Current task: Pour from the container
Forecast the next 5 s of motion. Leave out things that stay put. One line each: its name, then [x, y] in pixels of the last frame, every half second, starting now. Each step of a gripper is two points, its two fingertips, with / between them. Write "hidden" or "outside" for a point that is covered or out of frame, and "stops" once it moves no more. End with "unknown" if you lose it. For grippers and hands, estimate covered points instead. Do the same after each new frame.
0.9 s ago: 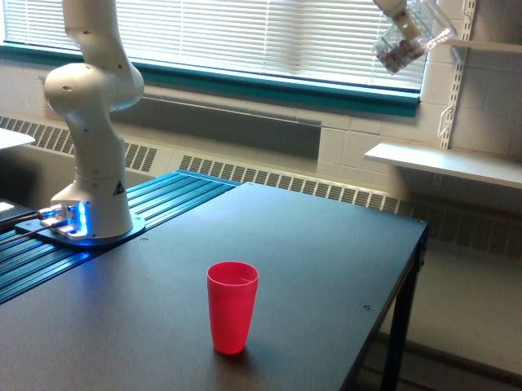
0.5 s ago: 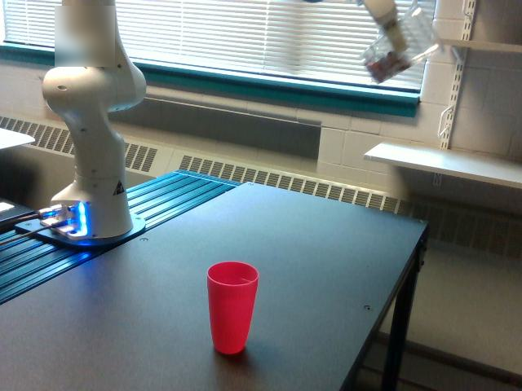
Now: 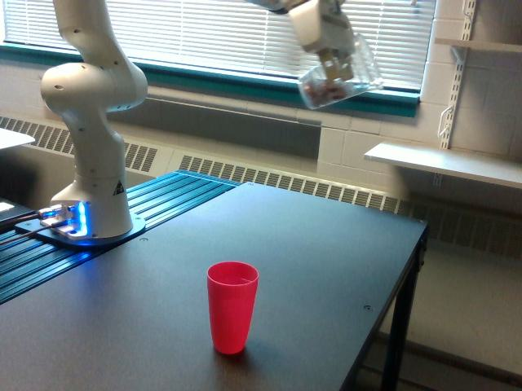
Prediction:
clear plastic container: [340, 77] [295, 94] [259, 123] [222, 153] [226, 180] [236, 201] [235, 216] [235, 218] [239, 213] [234, 215] [236, 216]
red and white candies: [325, 90] [279, 106] [247, 134] [214, 161] [215, 184] [228, 200] [231, 210] [233, 214] [237, 213] [233, 222] [237, 220]
gripper: [337, 82]/[339, 82] [294, 99]/[296, 99] [251, 134]/[254, 134] [216, 158]/[220, 159] [213, 185]/[218, 185] [231, 197]/[236, 197] [229, 217]/[233, 217] [234, 210]/[239, 210] stops

